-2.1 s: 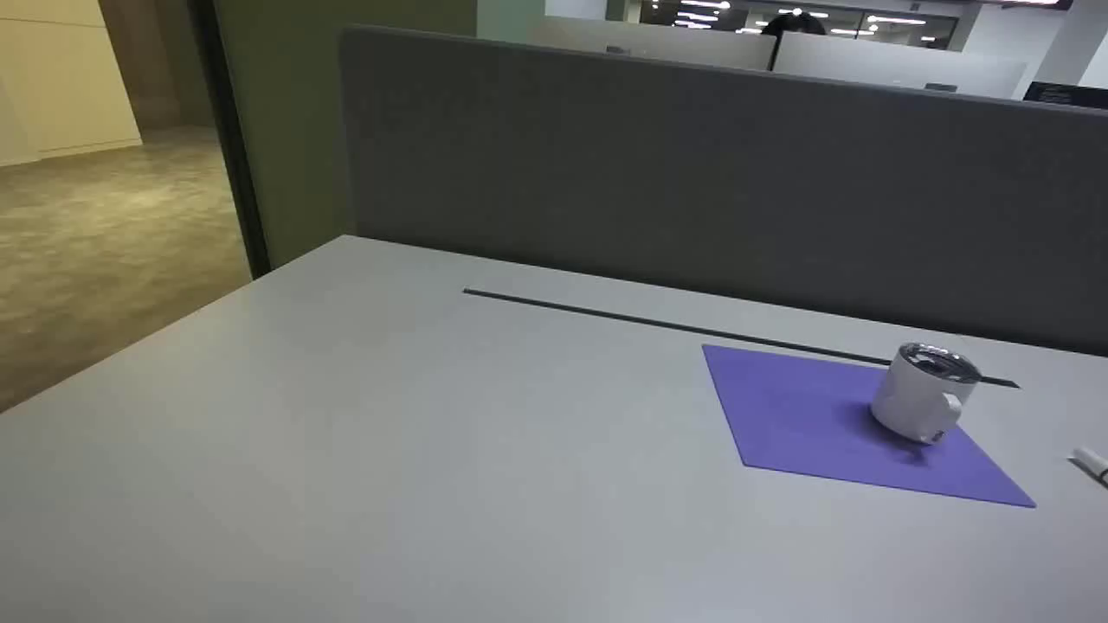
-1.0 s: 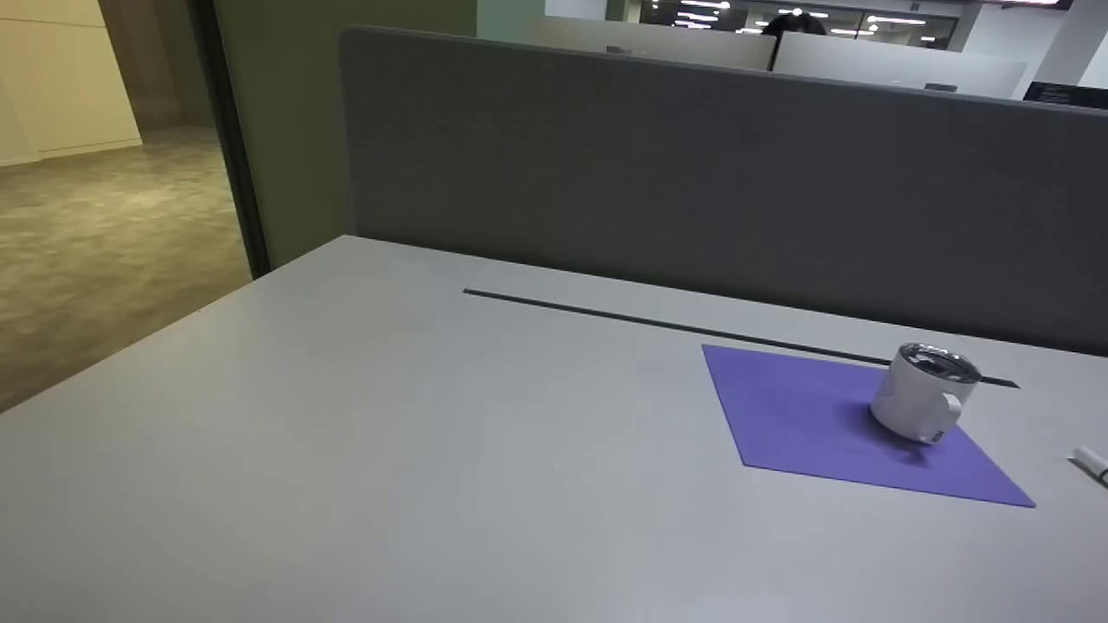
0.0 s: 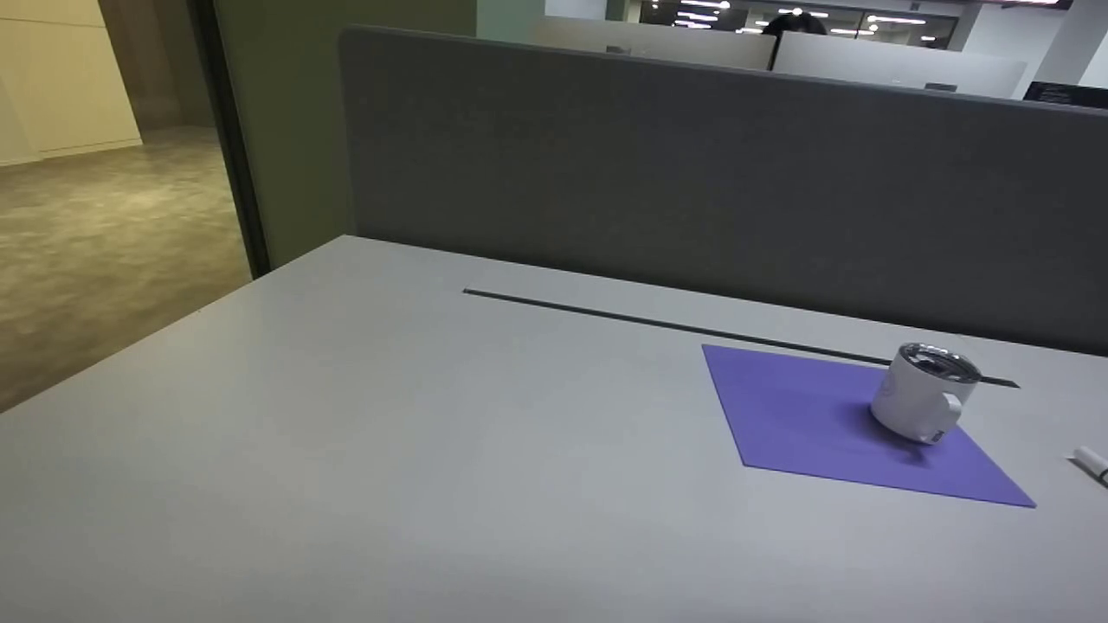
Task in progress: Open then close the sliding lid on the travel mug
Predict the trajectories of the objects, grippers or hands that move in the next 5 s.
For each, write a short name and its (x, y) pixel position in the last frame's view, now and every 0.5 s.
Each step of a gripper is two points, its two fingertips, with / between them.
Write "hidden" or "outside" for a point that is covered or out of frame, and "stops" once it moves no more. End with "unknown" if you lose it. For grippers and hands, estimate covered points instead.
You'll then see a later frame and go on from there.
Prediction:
black robot gripper: outside outside outside outside (1106, 232)/(1103, 228) (1053, 277)/(1048, 274) (1044, 286)/(1039, 282) (1013, 299)/(1009, 296) (960, 334)/(957, 330) (945, 355)/(942, 350) (944, 368)/(942, 363)

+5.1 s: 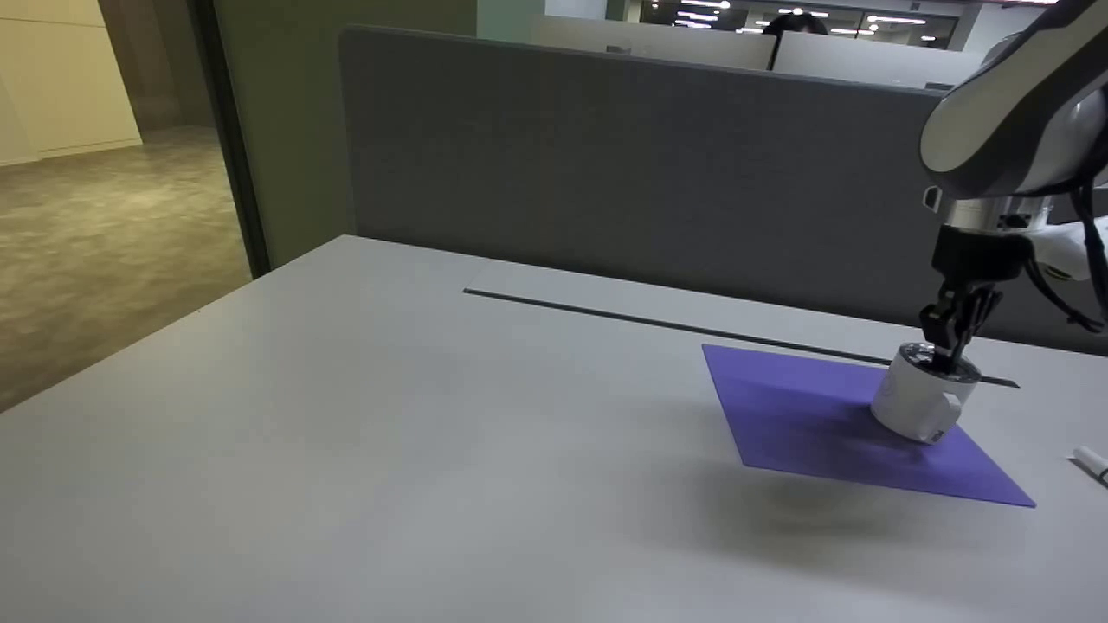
black robot gripper: (944, 370)/(942, 365) (946, 370)/(944, 364) (948, 369)/(946, 364) (944, 364)/(942, 360) (969, 313)/(967, 309) (1017, 231)/(1013, 226) (1035, 174)/(1032, 170) (1051, 126)/(1047, 123) (1020, 208)/(1018, 205) (990, 289)/(988, 286) (962, 361)/(960, 357)

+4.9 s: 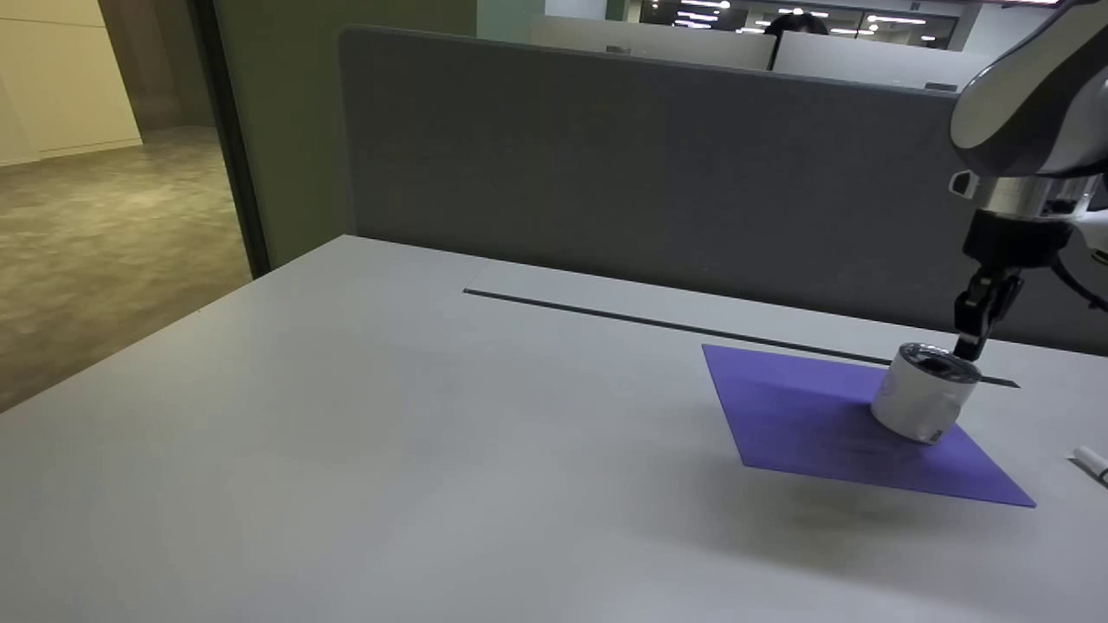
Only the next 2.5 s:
black robot gripper: (964, 360)/(963, 356) (952, 366)/(950, 362) (943, 369)/(941, 363) (954, 329)/(952, 324) (992, 243)/(989, 239) (1013, 197)/(1009, 194)

